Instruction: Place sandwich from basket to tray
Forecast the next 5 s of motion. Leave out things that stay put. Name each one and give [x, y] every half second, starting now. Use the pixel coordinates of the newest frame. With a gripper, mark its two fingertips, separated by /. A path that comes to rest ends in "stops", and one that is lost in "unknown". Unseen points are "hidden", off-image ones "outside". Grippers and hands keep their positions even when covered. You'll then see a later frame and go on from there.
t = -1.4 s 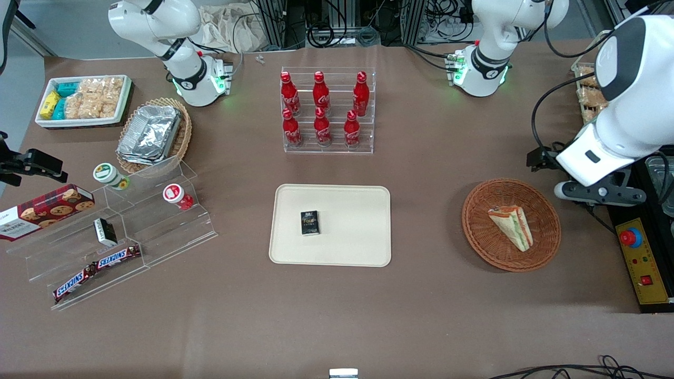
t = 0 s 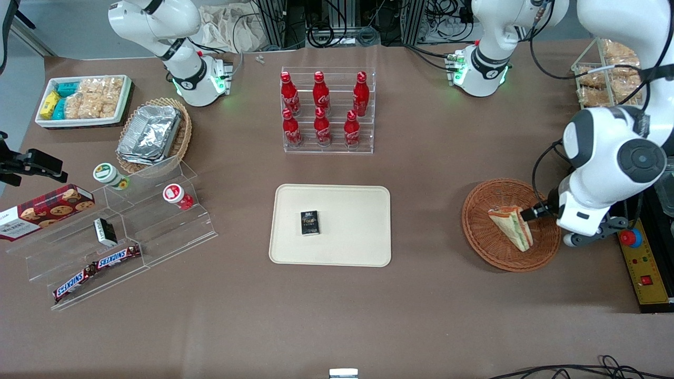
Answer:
wrapped triangular sandwich: [513, 226] [513, 226] [513, 226] [513, 226] [513, 224] [514, 220] [486, 207] hidden hidden hidden hidden
gripper: [530, 221]/[561, 209] [520, 232]/[545, 216] [516, 233]/[540, 216] [511, 234]/[533, 216] [514, 230]/[523, 222] [522, 223]/[527, 220] [489, 208]/[496, 205] [403, 204]/[410, 204] [371, 216]/[377, 217] [370, 220]/[375, 221] [365, 221]/[386, 223]

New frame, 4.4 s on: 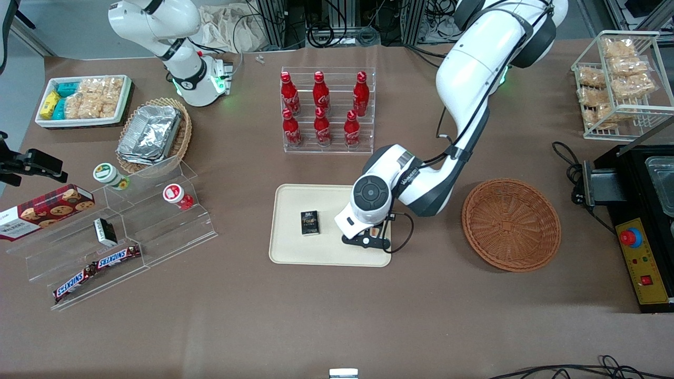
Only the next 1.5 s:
gripper: [369, 221]/[375, 221] [367, 221]/[384, 223] [365, 217]/[395, 219] [423, 184]/[460, 181]

